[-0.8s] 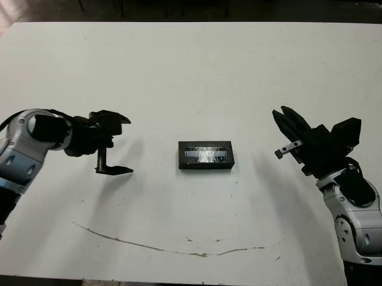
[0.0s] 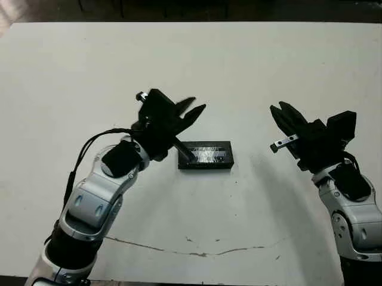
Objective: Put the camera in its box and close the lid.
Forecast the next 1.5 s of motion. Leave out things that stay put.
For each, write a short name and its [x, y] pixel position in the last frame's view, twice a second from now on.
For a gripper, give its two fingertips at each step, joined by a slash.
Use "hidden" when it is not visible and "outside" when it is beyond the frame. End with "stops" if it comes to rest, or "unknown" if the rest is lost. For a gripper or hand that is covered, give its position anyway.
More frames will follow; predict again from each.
left gripper: [196, 98]/[206, 105] [204, 141]/[210, 145] [201, 140]/[208, 144] [188, 123]/[196, 127]

